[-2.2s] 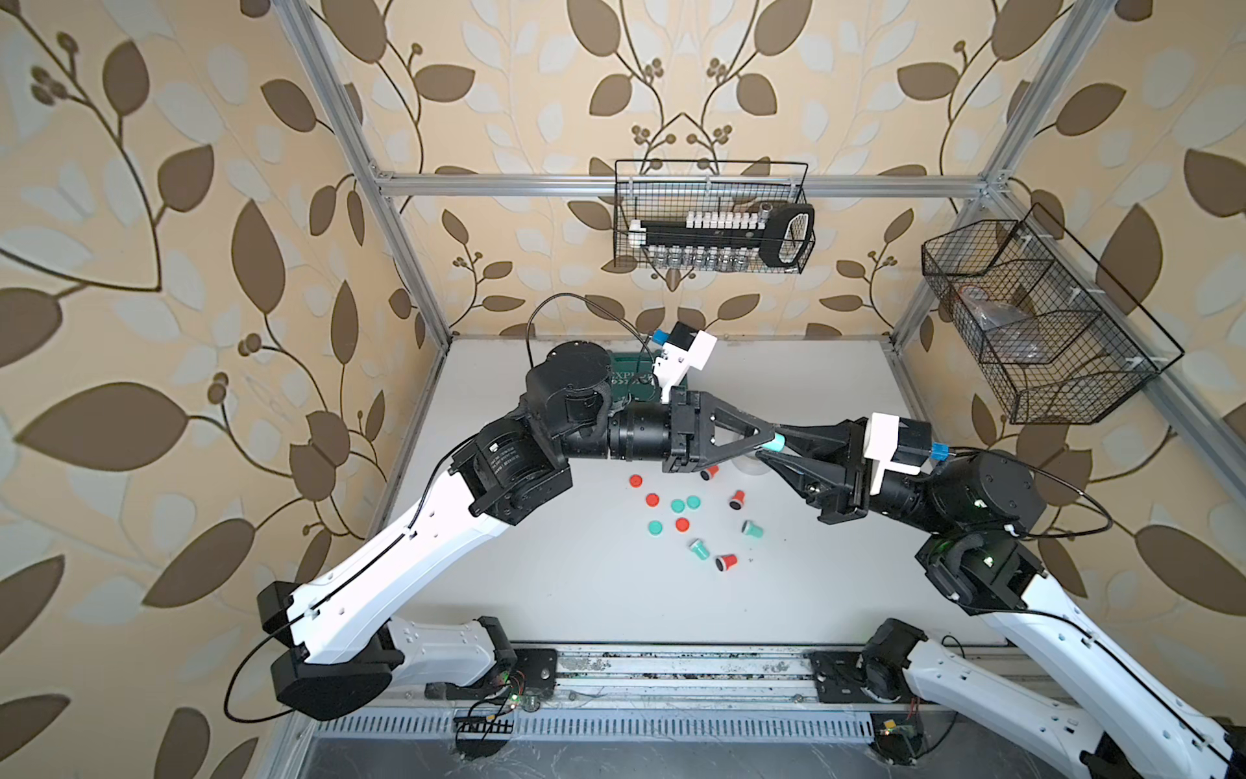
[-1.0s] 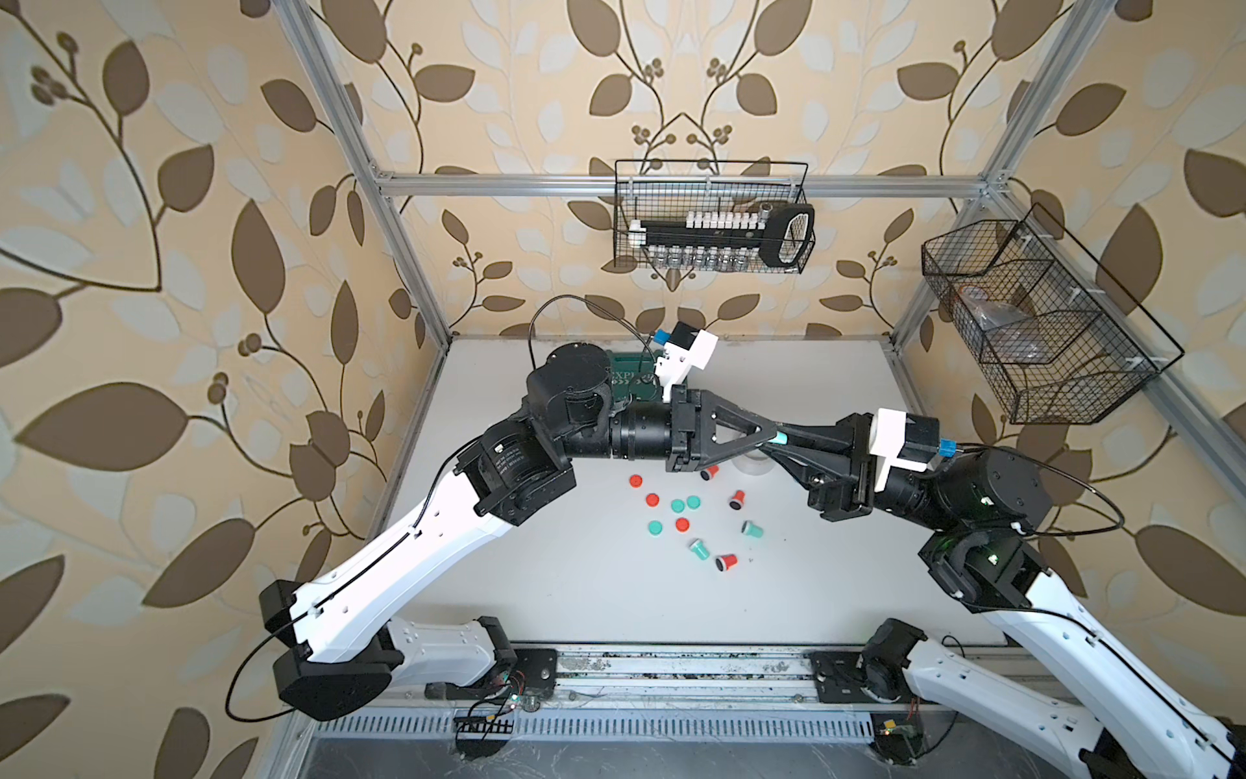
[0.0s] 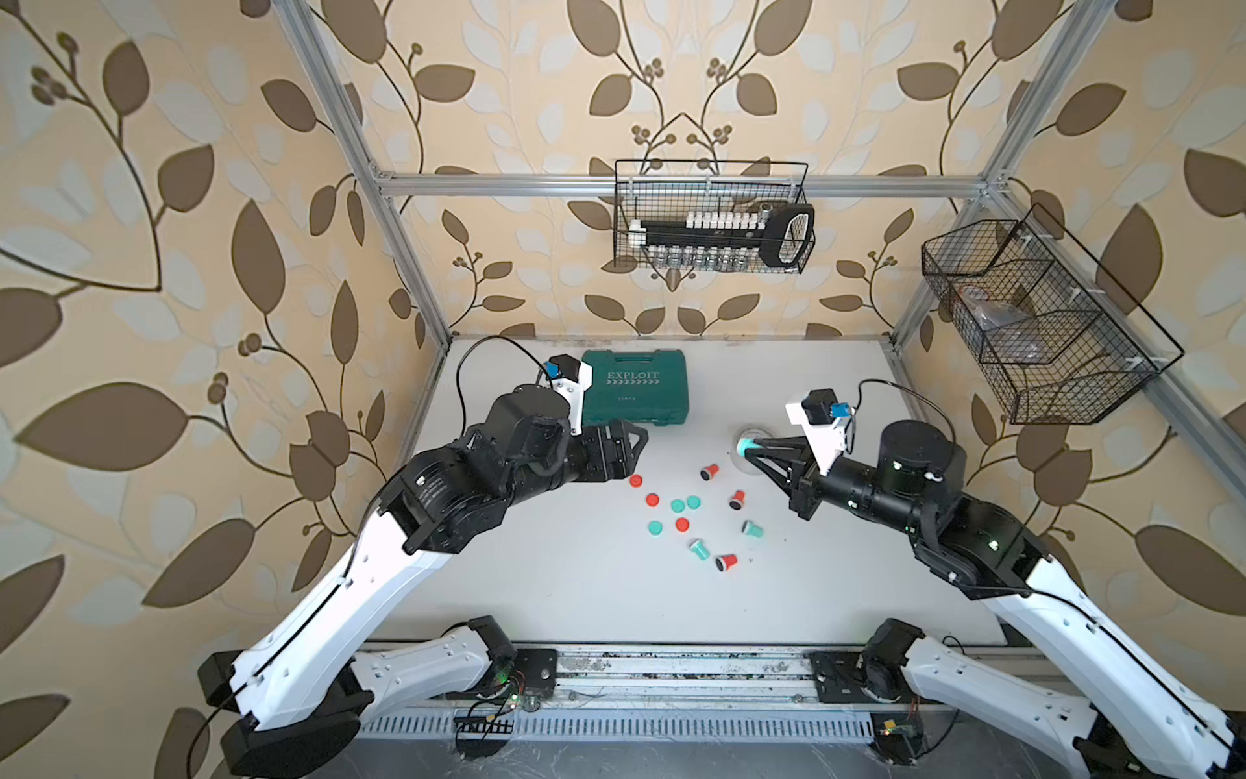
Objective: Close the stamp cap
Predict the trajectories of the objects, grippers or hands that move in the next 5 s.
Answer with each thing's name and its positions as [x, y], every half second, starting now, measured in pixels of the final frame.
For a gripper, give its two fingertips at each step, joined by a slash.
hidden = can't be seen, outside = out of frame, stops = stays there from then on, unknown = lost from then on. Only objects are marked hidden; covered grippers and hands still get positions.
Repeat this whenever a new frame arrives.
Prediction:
robot's left gripper: [599, 438]/[645, 435] [549, 473]/[592, 468] [544, 475]/[586, 472] [537, 471]/[578, 468] [539, 473]/[579, 469] stops
robot's right gripper: [750, 451]/[753, 447] [721, 456]/[725, 454] [696, 477]/[700, 476] [688, 490]/[692, 488] [692, 493]/[696, 491] [693, 497]/[697, 495] [693, 498]/[697, 496] [693, 499]/[697, 497] [694, 501]/[697, 499] [700, 504]/[703, 502] [707, 511]/[710, 510]

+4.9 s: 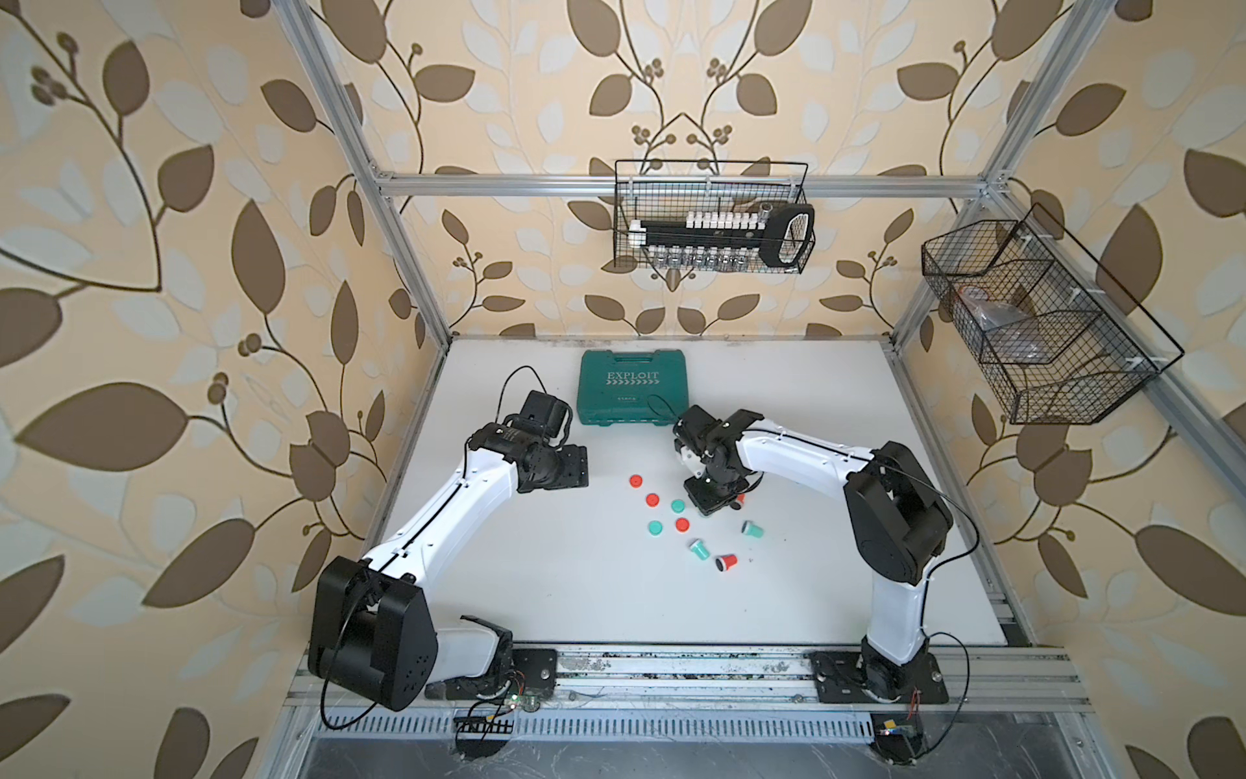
green stamp: hidden hidden hidden hidden hidden [720, 473] [742, 478] [782, 489] [805, 497] stops
green round cap: hidden [707, 516] [707, 516] [705, 516] [709, 499] [713, 482] [737, 480] [780, 493] [805, 501] stops
robot's right gripper: [706, 508]/[709, 506] [708, 517]/[711, 515] [708, 518]/[711, 516] [704, 519]/[707, 517] [705, 514]/[708, 512] [714, 473]/[718, 471] [755, 463]/[759, 463] [806, 491]/[810, 491] [808, 494]/[813, 494] [802, 495]/[816, 496] [785, 484]/[801, 481]

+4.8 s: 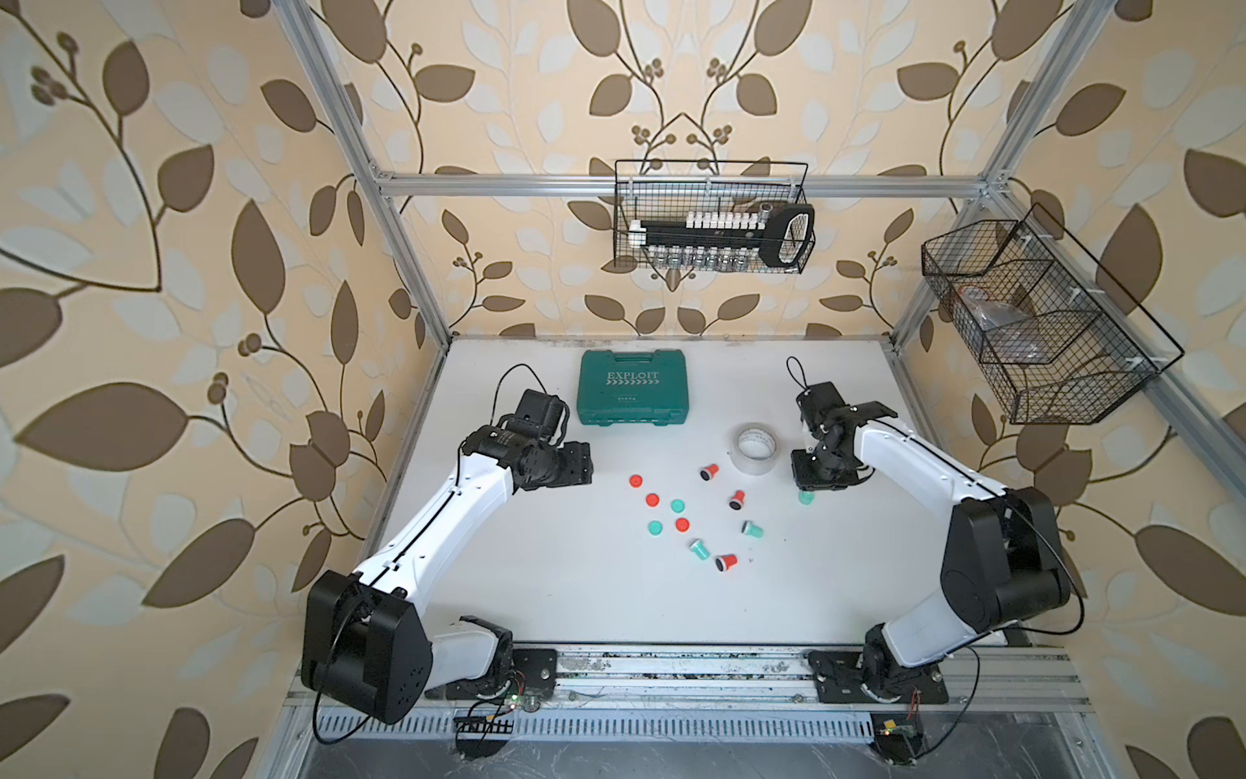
robot's left gripper: [554, 473]/[591, 469] [554, 473]/[591, 469] [554, 473]/[591, 469] [554, 474]/[591, 470] [554, 474]/[591, 470] [554, 475]/[591, 470] [557, 482]/[594, 477] [577, 469]/[610, 461] [614, 482]/[650, 477] [645, 509]/[680, 505] [684, 515]/[717, 512]
robot's right gripper: [803, 486]/[819, 485] [741, 529]/[750, 518] [737, 561]/[737, 543] [731, 570]/[729, 554] [730, 569]/[729, 559] [728, 558]/[728, 553] [717, 543]/[717, 538] [732, 539]/[732, 534] [728, 529]/[729, 523] [725, 514]/[726, 508] [721, 521]/[721, 515]

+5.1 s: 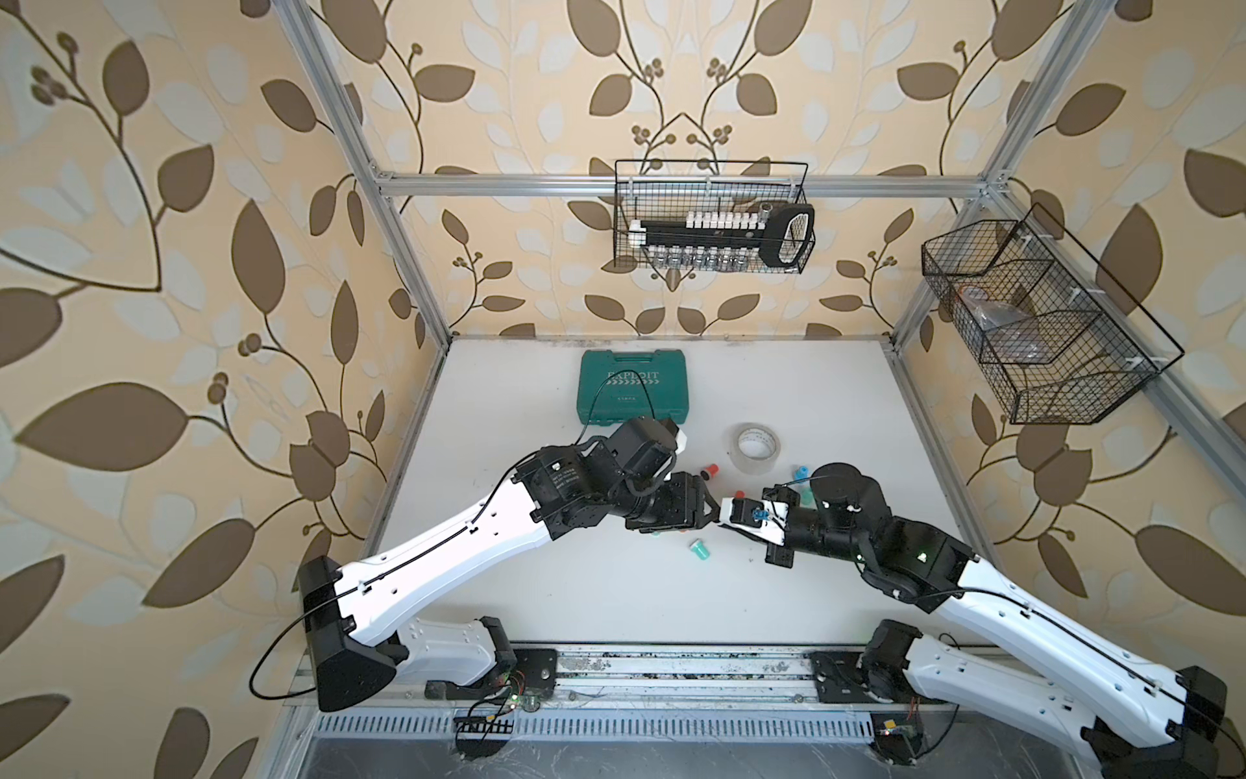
robot's left gripper: [686, 515]/[718, 512] [694, 515]/[723, 511] [704, 517]/[730, 514] [718, 519]/[735, 517] [722, 514]/[736, 512] [748, 479]/[760, 478] [770, 489]/[778, 490] [772, 494]/[778, 495] [774, 493]/[779, 494] [775, 494]/[780, 495] [754, 480]/[771, 486]
robot's right gripper: [721, 520]/[722, 514] [721, 520]/[722, 514] [722, 517]/[723, 511] [723, 518]/[724, 512] [725, 522]/[729, 503] [783, 511]/[800, 468] [804, 515]/[809, 462] [776, 506]/[776, 474] [773, 499]/[773, 474] stops

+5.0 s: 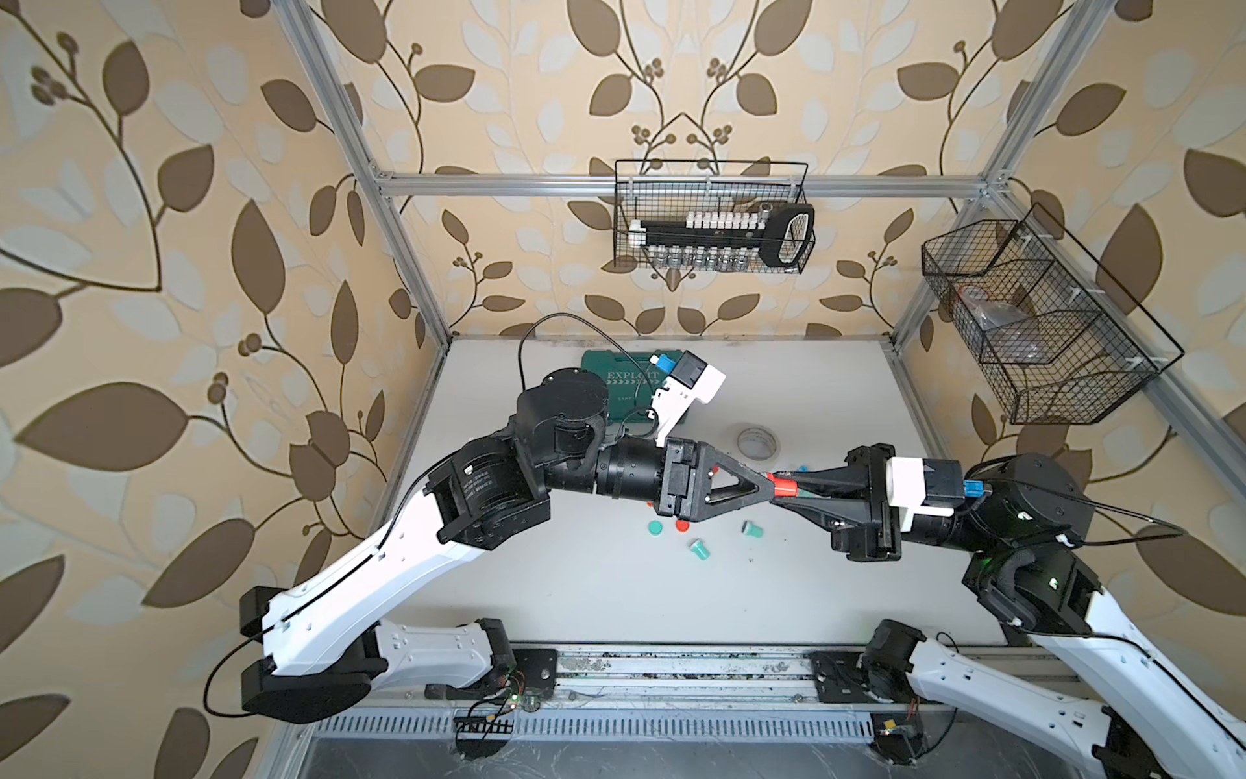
red stamp: [779, 487] [773, 462] [748, 463] [734, 483] hidden [804, 471] [803, 473] [803, 475] [791, 483] [736, 514] hidden
red round cap: [681, 524] [681, 524] [681, 524] [681, 524] [681, 524] hidden hidden hidden hidden [662, 565] [662, 565]
robot's left gripper: [754, 480]/[771, 486] [631, 443]/[670, 446] [584, 470]/[621, 462] [567, 475]/[601, 471] [616, 501]/[639, 505] [678, 525]/[682, 526] [685, 526]/[686, 527] [676, 551]/[677, 551] [660, 574]/[661, 574] [649, 522]/[650, 522] [568, 490]/[568, 490]
robot's right gripper: [774, 491]/[774, 482] [769, 463]/[771, 457] [749, 464]/[753, 460] [728, 493]/[732, 491] [729, 496]/[733, 495] [803, 470]/[808, 470] [807, 475]/[812, 475] [806, 477]/[810, 477] [801, 479]/[805, 479] [747, 509]/[751, 507] [677, 543]/[681, 540]

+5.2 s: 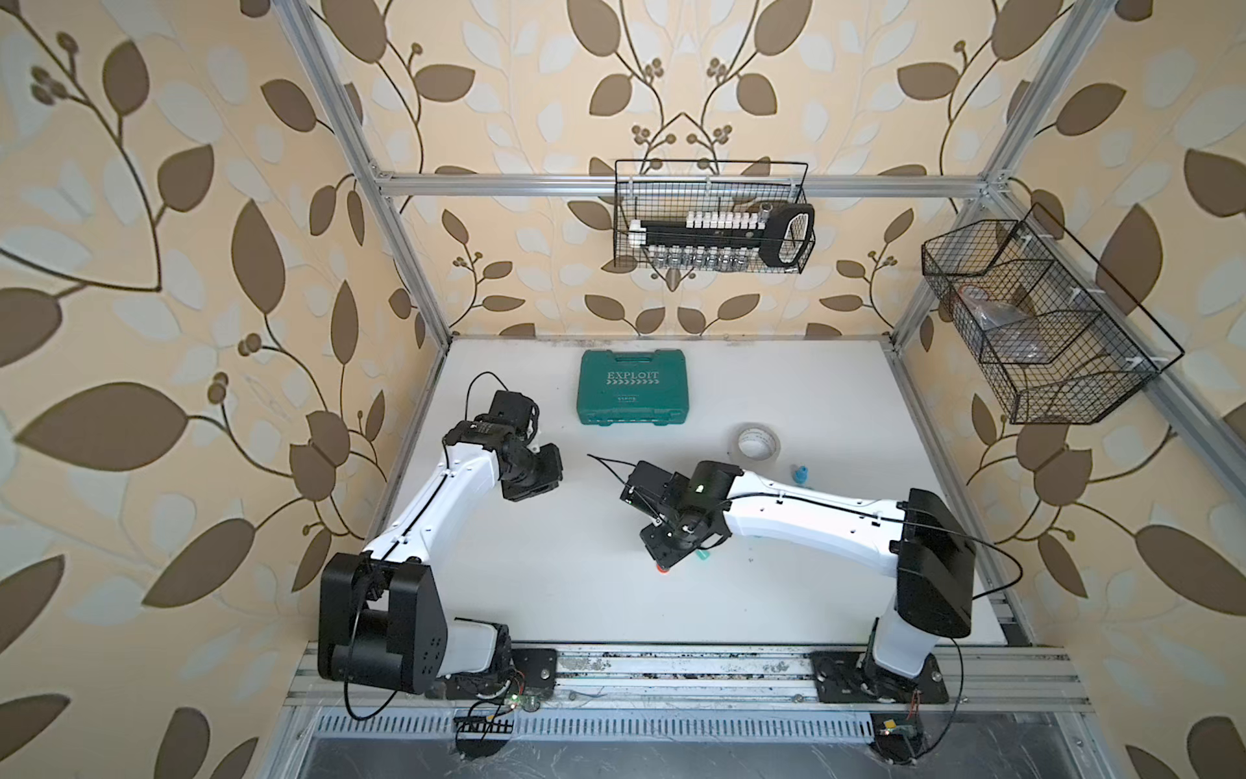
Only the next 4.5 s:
red stamp: hidden hidden hidden hidden hidden hidden [662, 573] [720, 536] [783, 497] [788, 502]
red round cap: [662, 565] hidden hidden hidden hidden hidden [662, 576] [719, 540] [782, 501] [788, 506]
robot's right gripper: [664, 548]/[668, 546] [661, 558]/[665, 555] [663, 562]/[666, 559] [663, 561]/[667, 559] [661, 570]/[665, 567] [661, 576]/[664, 573] [661, 575]/[665, 573] [677, 529]/[681, 527] [787, 500]/[791, 499] [788, 502]/[795, 501]

